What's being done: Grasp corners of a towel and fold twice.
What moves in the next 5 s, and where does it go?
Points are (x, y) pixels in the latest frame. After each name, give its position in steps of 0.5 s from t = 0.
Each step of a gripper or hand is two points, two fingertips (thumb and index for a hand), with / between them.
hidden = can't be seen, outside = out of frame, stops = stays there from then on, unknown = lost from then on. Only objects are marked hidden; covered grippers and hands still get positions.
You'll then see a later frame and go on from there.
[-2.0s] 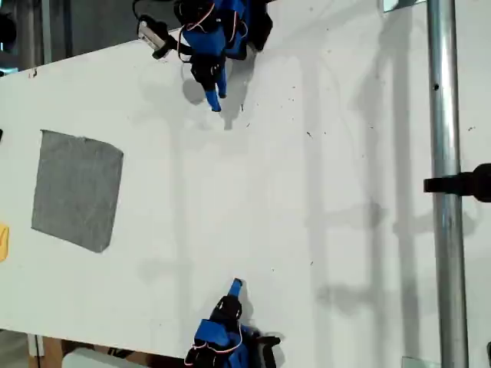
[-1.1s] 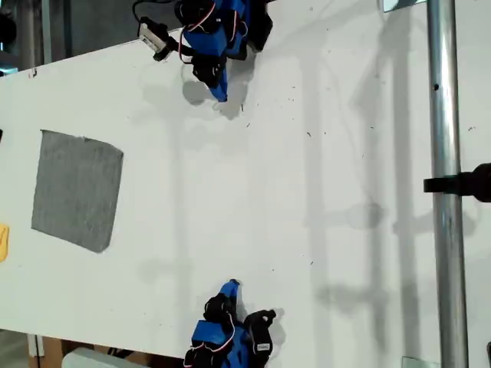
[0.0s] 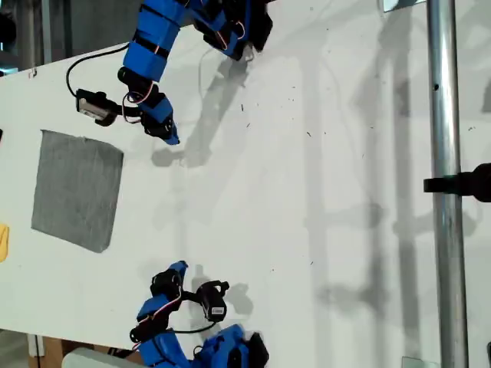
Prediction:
grey striped towel: (77, 190) (77, 190) (77, 190) (77, 190) (77, 190) (83, 188) (90, 185) (95, 184) (100, 182) stops
hand (upper) on the right: outside (445, 72)/(427, 83) (413, 73)/(401, 90) (383, 75)/(361, 90) (381, 81)/(363, 95) (412, 82)/(397, 95) (448, 83)/(436, 94) (468, 81)/(453, 98) (488, 80)/(471, 103) (470, 77)/(461, 101) (437, 87)/(425, 107)
hand (lower) on the left: outside (470, 274)/(463, 271) (435, 274)/(433, 264) (397, 281)/(390, 261) (387, 283)/(380, 267) (396, 277)/(392, 264) (408, 271)/(407, 260) (405, 274)/(403, 263) (401, 277)/(398, 265) (427, 267)/(423, 257) (394, 274)/(387, 264)
robot's left gripper: (182, 261)/(182, 261) (155, 251)/(155, 251) (134, 241)/(134, 241) (107, 238)/(107, 238) (101, 245)/(101, 245) (111, 248)/(111, 248) (116, 241)/(116, 241) (99, 238)/(99, 238) (117, 242)/(117, 242) (130, 244)/(130, 244) (105, 235)/(104, 234)
robot's right gripper: (172, 142)/(172, 142) (150, 150)/(150, 150) (127, 152)/(127, 152) (102, 157)/(102, 157) (111, 152)/(111, 152) (118, 153)/(118, 152) (138, 154)/(138, 154) (131, 162)/(131, 162) (122, 168)/(122, 168) (120, 166)/(120, 166) (133, 161)/(133, 161)

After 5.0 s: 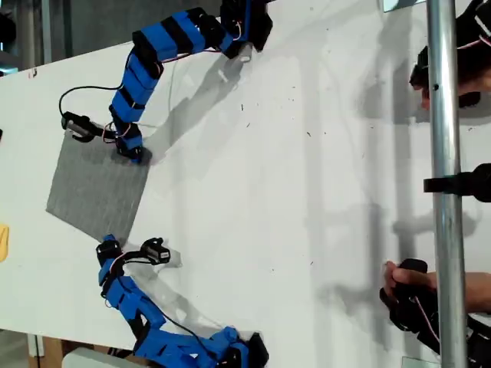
grey striped towel: (100, 182) (114, 178) (118, 176) (118, 175) (119, 177) (122, 182) (128, 191) (138, 188) (173, 178) (181, 186) (188, 193)
hand (upper) on the right: (437, 87)/(425, 107) (477, 85)/(471, 103) (489, 91)/(484, 110) (489, 94)/(484, 114) (489, 92)/(486, 112) (489, 91)/(488, 111) (489, 92)/(488, 112) outside outside outside outside
hand (lower) on the left: (394, 274)/(387, 264) (413, 272)/(410, 261) (417, 268)/(416, 255) (414, 264)/(415, 252) (422, 266)/(422, 257) (453, 273)/(447, 267) (474, 269)/(468, 266) outside outside outside outside
robot's left gripper: (105, 235)/(104, 234) (116, 245)/(116, 244) (114, 232)/(114, 232) (95, 231)/(95, 231) (120, 233)/(120, 233) (142, 244)/(141, 242) (158, 245)/(158, 244) (169, 241)/(169, 240) (209, 235)/(209, 234) (221, 253)/(222, 252) (186, 270)/(187, 269)
robot's right gripper: (133, 161)/(133, 161) (160, 167)/(160, 167) (160, 173)/(160, 173) (154, 172)/(154, 172) (152, 172)/(152, 172) (152, 170)/(152, 170) (153, 170)/(153, 170) (181, 159)/(181, 159) (213, 133)/(213, 133) (220, 127)/(220, 127) (195, 112)/(195, 112)

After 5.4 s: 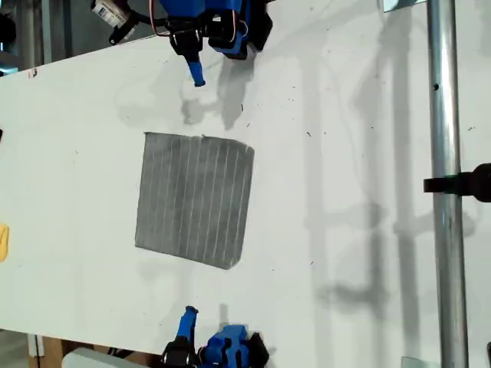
robot's left gripper: (194, 305)/(194, 304) (202, 311)/(202, 311) (194, 301)/(195, 295) (199, 284)/(203, 274) (201, 284)/(205, 274) (203, 286)/(205, 277) (200, 274)/(205, 265) (200, 262)/(210, 249) (218, 257)/(227, 245) (228, 260)/(236, 248) (232, 255)/(233, 254)
robot's right gripper: (197, 85)/(197, 85) (196, 79)/(196, 78) (197, 112)/(187, 97) (218, 131)/(203, 113) (231, 145)/(217, 129) (228, 154)/(227, 154) (229, 155)/(228, 155) stops

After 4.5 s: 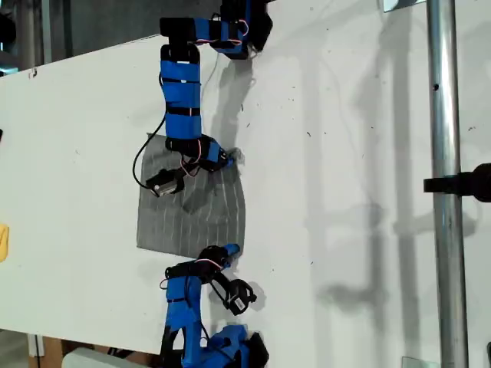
grey striped towel: (192, 199) (195, 197) (229, 197) (214, 197) (191, 190) (197, 189) stops
robot's left gripper: (228, 259)/(236, 248) (232, 255)/(233, 254) (254, 265)/(255, 264) (213, 256)/(213, 255) (169, 243)/(169, 242) (195, 245)/(195, 244) (202, 250)/(206, 241) (185, 279)/(188, 262) (215, 282)/(215, 279) (237, 276)/(237, 276) (237, 276)/(238, 275)
robot's right gripper: (228, 160)/(227, 160) (229, 158)/(229, 158) (271, 155)/(271, 155) (221, 146)/(221, 146) (170, 138)/(169, 138) (206, 139)/(206, 138) (211, 135)/(208, 129) (187, 97)/(186, 73) (200, 81)/(210, 64) (213, 85)/(223, 54) (213, 105)/(223, 76)

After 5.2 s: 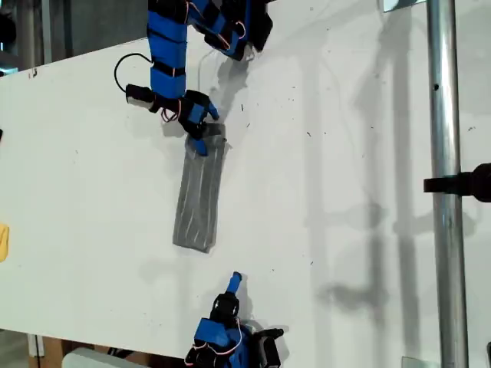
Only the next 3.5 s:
grey striped towel: (199, 186) (198, 201) (204, 182) (212, 160) (212, 156) (209, 165) stops
robot's right gripper: (213, 120)/(221, 91) (204, 149)/(207, 126) (207, 129)/(207, 128) (199, 115)/(199, 114) (212, 154)/(211, 148) (139, 153)/(146, 128) (178, 110)/(178, 109) (214, 97)/(218, 91)

